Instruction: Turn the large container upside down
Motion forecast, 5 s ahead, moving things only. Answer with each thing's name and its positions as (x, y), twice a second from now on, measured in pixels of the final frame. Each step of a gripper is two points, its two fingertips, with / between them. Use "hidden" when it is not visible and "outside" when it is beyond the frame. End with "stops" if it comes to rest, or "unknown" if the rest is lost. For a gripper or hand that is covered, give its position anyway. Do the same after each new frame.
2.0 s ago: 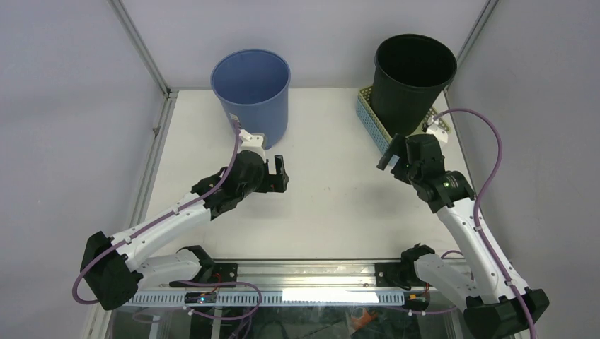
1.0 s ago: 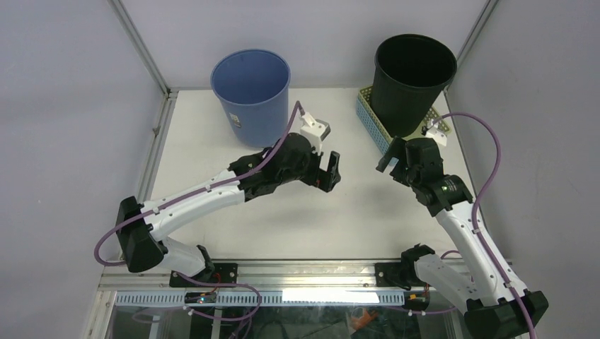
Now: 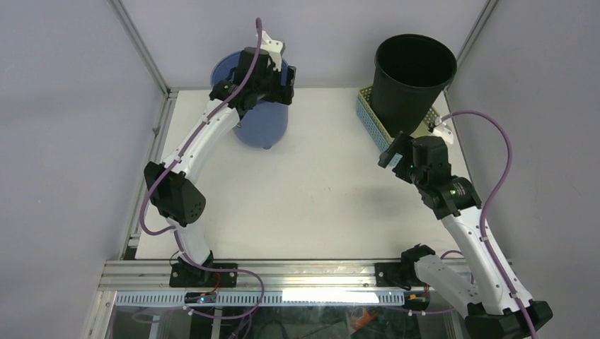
blue bucket: (251, 97) (247, 104) (248, 105) (290, 119) (300, 137) (306, 151) (308, 155) (308, 155) (308, 155) (307, 154) (304, 152)
robot's left gripper: (269, 88)/(292, 93) (282, 94)/(283, 94) (285, 97)/(290, 99) (310, 97)/(311, 97) (303, 109)/(303, 109) (279, 121)/(279, 121) (271, 134)/(279, 131) (269, 133)/(273, 132) (269, 133)/(273, 132) (269, 133)/(272, 133) (267, 129)/(270, 129)
robot's right gripper: (382, 155)/(408, 168) (384, 156)/(410, 170) (386, 157)/(411, 172) (387, 158)/(413, 172) (386, 151)/(412, 164) (372, 161)/(395, 173) (352, 172)/(369, 186) (344, 166)/(359, 181) (342, 164)/(355, 178) (338, 162)/(350, 175) (335, 157)/(348, 169)

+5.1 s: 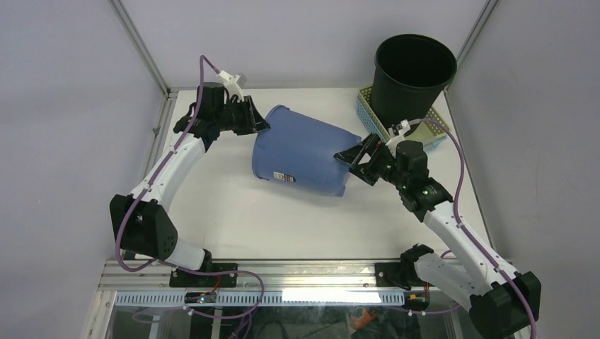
blue bucket: (304, 151) (303, 149) (309, 154) (305, 168) (305, 174) (274, 141) (238, 102) (229, 90) stops
robot's left gripper: (266, 127)/(270, 127) (263, 120)/(268, 119) (261, 125)/(269, 123) (261, 136)/(276, 133) (242, 98)/(265, 95) (239, 92)/(263, 95) (239, 101)/(262, 105) (248, 114)/(270, 116) (272, 138)/(293, 142) (273, 149)/(294, 152) (272, 150)/(294, 153)
robot's right gripper: (334, 155)/(347, 167) (330, 147)/(343, 158) (325, 133)/(335, 141) (300, 121)/(313, 130) (346, 147)/(365, 149) (318, 191)/(334, 197) (251, 134)/(267, 140) (315, 96)/(341, 99) (369, 58)/(402, 54) (384, 83)/(395, 79) (393, 72)/(394, 72)

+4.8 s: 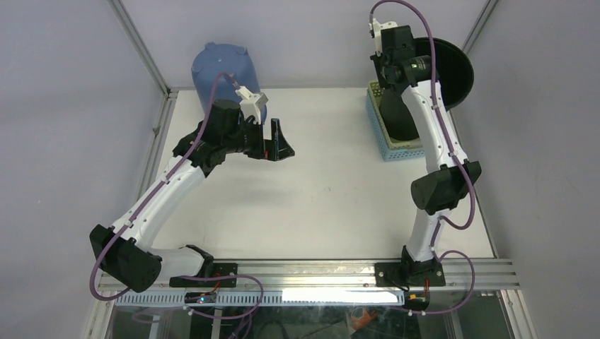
black bucket: (425, 86) (403, 66) (352, 111) (303, 149) (289, 169) (285, 177) (286, 183) (288, 185) (287, 169) (280, 135) (293, 128)
robot's left gripper: (272, 149)/(294, 152) (269, 147)/(292, 149) (231, 115)/(255, 107) (228, 121)/(252, 111) (236, 131)/(259, 122) (233, 145)/(257, 136) (230, 160)/(251, 148) (243, 168)/(262, 156) (241, 143)/(258, 130) (252, 110)/(263, 99) (284, 119)/(294, 111)
robot's right gripper: (391, 79)/(391, 79) (368, 59)/(369, 59) (330, 118)/(330, 117) (304, 141)/(305, 141) (316, 155)/(319, 156) (319, 163)/(334, 166) (325, 162)/(336, 163) (329, 161)/(335, 162) (328, 155)/(334, 156) (311, 166)/(319, 168) (307, 163)/(322, 172)

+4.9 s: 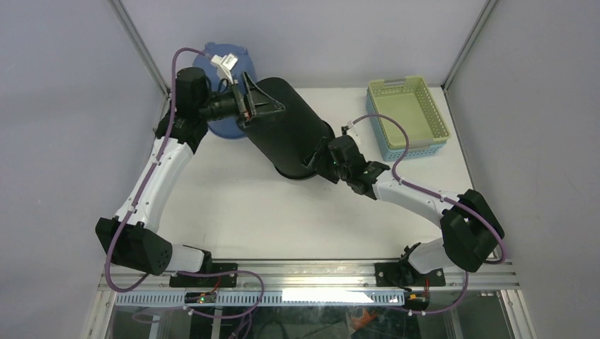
black bucket: (287, 127) (314, 128) (332, 117) (330, 89) (329, 84) stops
yellow-green perforated basket: (408, 113) (408, 113) (408, 113) (408, 113) (408, 113) (410, 114) (415, 111) (411, 91) (359, 144) (294, 175) (250, 183)
robot's left gripper: (275, 116)/(285, 107) (302, 118)/(314, 108) (294, 121)/(307, 114) (273, 136)/(290, 134) (271, 142)/(289, 140) (269, 146)/(287, 144) (269, 146)/(287, 145) (270, 146)/(288, 144) (266, 113)/(284, 114) (260, 98)/(274, 100) (264, 91)/(273, 95)
robot's right gripper: (303, 162)/(318, 170) (331, 166)/(349, 175) (331, 153)/(349, 162) (334, 98)/(352, 108) (376, 116)/(394, 117) (383, 129)/(385, 129) (396, 118)/(396, 118) (401, 100)/(401, 100) (377, 153)/(377, 153) (304, 194)/(304, 194) (252, 176)/(252, 176)

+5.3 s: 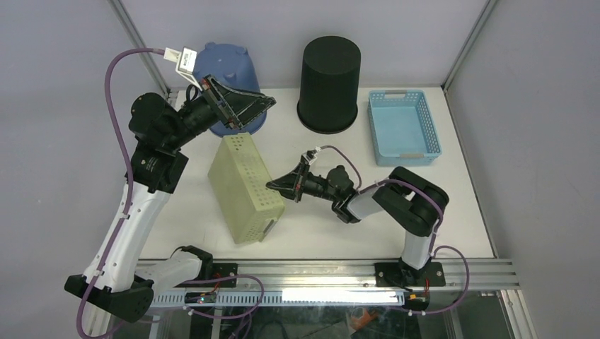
yellow-green perforated basket: (246, 188) (253, 193) (257, 193) (254, 193) (241, 194) stops
light blue perforated basket: (404, 127) (404, 127) (404, 127) (403, 128) (398, 132) (349, 153) (292, 174) (309, 174) (339, 180) (352, 178) (394, 163)
robot's left gripper: (265, 94)/(274, 97) (271, 111)/(282, 111) (289, 163)/(308, 162) (293, 185)/(316, 189) (283, 187)/(306, 190) (258, 155)/(281, 151) (248, 141)/(272, 135) (246, 136)/(271, 130) (264, 151)/(286, 146) (302, 184)/(324, 182) (365, 173)/(383, 172)
robot's right gripper: (266, 184)/(266, 184) (279, 172)/(296, 183) (368, 152)/(395, 160) (371, 138)/(386, 138) (374, 141)/(374, 141) (347, 165)/(347, 165) (296, 176)/(296, 176) (334, 177)/(334, 180) (366, 171)/(385, 186) (393, 167)/(417, 183) (399, 163)/(425, 180)

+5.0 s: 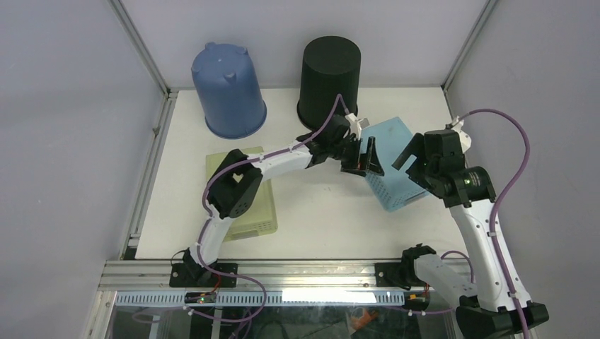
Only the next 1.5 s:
robot's left gripper: (365, 173)/(383, 172) (303, 151)/(326, 152) (248, 133)/(277, 131) (247, 133)/(276, 131)
robot's right gripper: (399, 163)/(424, 180) (415, 160)/(443, 180) (423, 157)/(449, 178) (422, 153)/(447, 174)

